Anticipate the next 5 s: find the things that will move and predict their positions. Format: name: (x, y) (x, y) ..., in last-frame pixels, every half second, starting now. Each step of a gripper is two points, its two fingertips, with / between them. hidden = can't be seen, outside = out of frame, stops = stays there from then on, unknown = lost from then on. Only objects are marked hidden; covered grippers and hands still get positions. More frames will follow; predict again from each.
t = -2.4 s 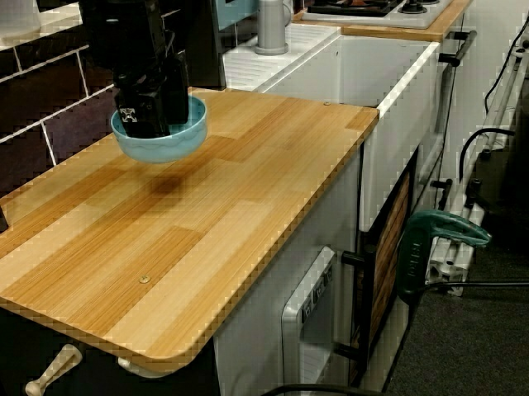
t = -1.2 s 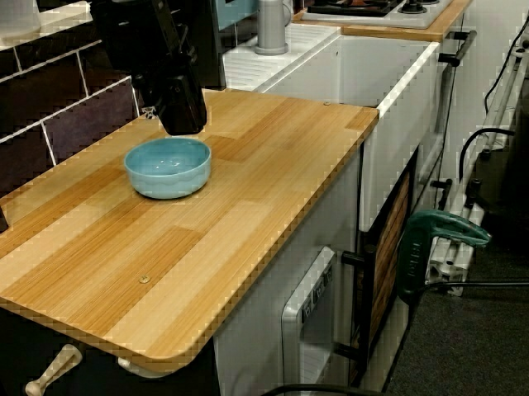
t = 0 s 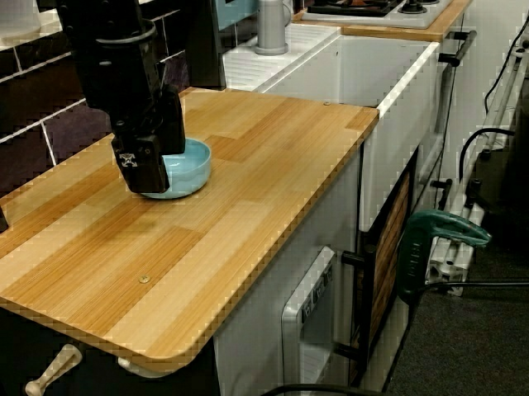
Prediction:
light blue bowl: (168, 167) (172, 167) (176, 167) (199, 155) (235, 135) (256, 123) (268, 117) (267, 121) stops
black robot gripper: (151, 191)/(169, 153) (159, 197)/(171, 169) (166, 204)/(174, 186) (190, 193)/(196, 178) (224, 170)/(231, 153) (244, 155)/(250, 140) (254, 146)/(261, 129) (247, 145)/(260, 121) (250, 135)/(267, 110) (256, 122)/(274, 97) (262, 110)/(282, 85)

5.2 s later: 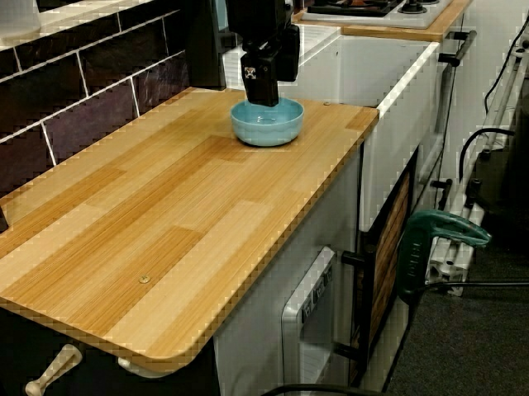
light blue bowl: (267, 121) (267, 121) (267, 121) (262, 124) (255, 129) (222, 135) (191, 146) (166, 161) (156, 176) (151, 192) (146, 207)
black robot gripper: (264, 105)/(285, 80) (266, 112)/(287, 89) (267, 120)/(288, 99) (266, 123)/(282, 107) (265, 122)/(271, 114) (234, 128)/(241, 119) (205, 137)/(213, 127) (182, 151)/(190, 140) (168, 162)/(181, 144) (157, 174)/(175, 146) (146, 185)/(169, 148)

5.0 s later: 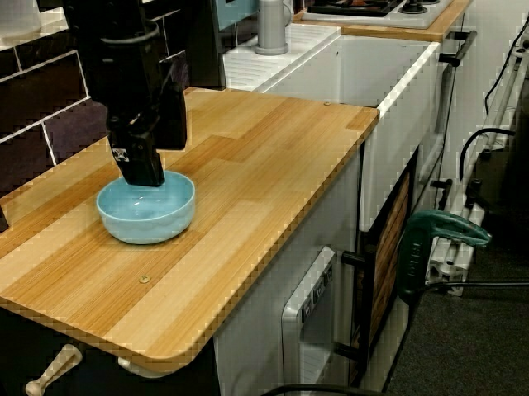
light blue bowl: (146, 207) (146, 207) (146, 207) (146, 207) (148, 206) (151, 203) (176, 177) (205, 150) (222, 136) (237, 124) (243, 118)
black robot gripper: (146, 185)/(169, 148) (130, 177)/(154, 136) (95, 193)/(125, 148) (92, 220)/(128, 173) (109, 243)/(147, 197) (126, 248)/(158, 205) (156, 220)/(185, 181) (186, 186)/(212, 152) (204, 168)/(228, 136) (225, 152)/(247, 122) (234, 138)/(255, 110)

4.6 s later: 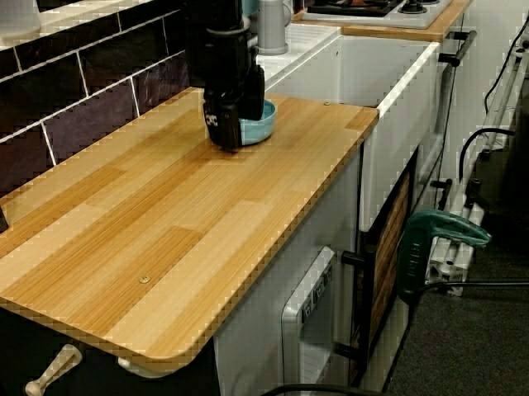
light blue bowl: (241, 121) (244, 117) (246, 115) (246, 115) (246, 115) (243, 115) (236, 115) (234, 117) (234, 120) (230, 125) (213, 138)
black robot gripper: (229, 148)/(251, 120) (235, 135)/(256, 108) (242, 118)/(264, 92) (253, 94)/(276, 70) (260, 93)/(282, 71) (259, 98)/(282, 77) (255, 103)/(277, 83) (246, 108)/(269, 87) (235, 112)/(258, 92) (222, 119)/(246, 98) (204, 134)/(231, 111)

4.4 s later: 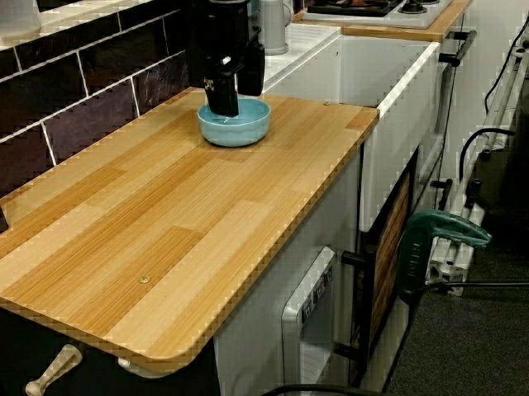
light blue bowl: (234, 122) (217, 135) (199, 148) (182, 161) (156, 181) (132, 200) (126, 205) (119, 210) (116, 213) stops
black robot gripper: (226, 116)/(250, 95) (208, 131)/(234, 108) (190, 147)/(218, 121) (172, 163)/(202, 134) (149, 186)/(180, 153) (125, 207)/(157, 169) (104, 204)/(137, 164) (82, 202)/(116, 159) (68, 210)/(104, 165) (63, 236)/(103, 189) (58, 261)/(102, 213)

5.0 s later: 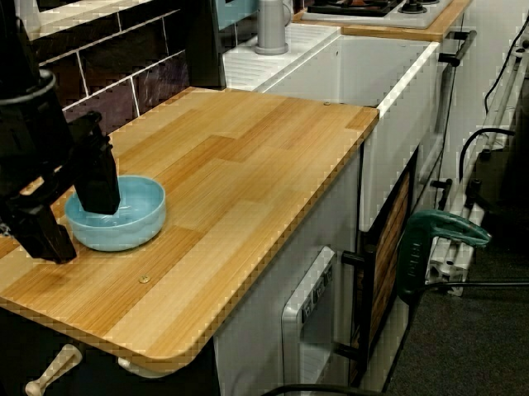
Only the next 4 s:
light blue bowl: (116, 213) (133, 198) (150, 182) (184, 152) (213, 130) (232, 122) (252, 113) stops
black robot gripper: (58, 261)/(102, 213) (95, 243)/(133, 200) (132, 225)/(164, 187) (177, 191)/(203, 154) (211, 165)/(234, 131) (229, 151)/(253, 121) (246, 138)/(271, 111) (242, 134)/(265, 107) (236, 131)/(259, 104)

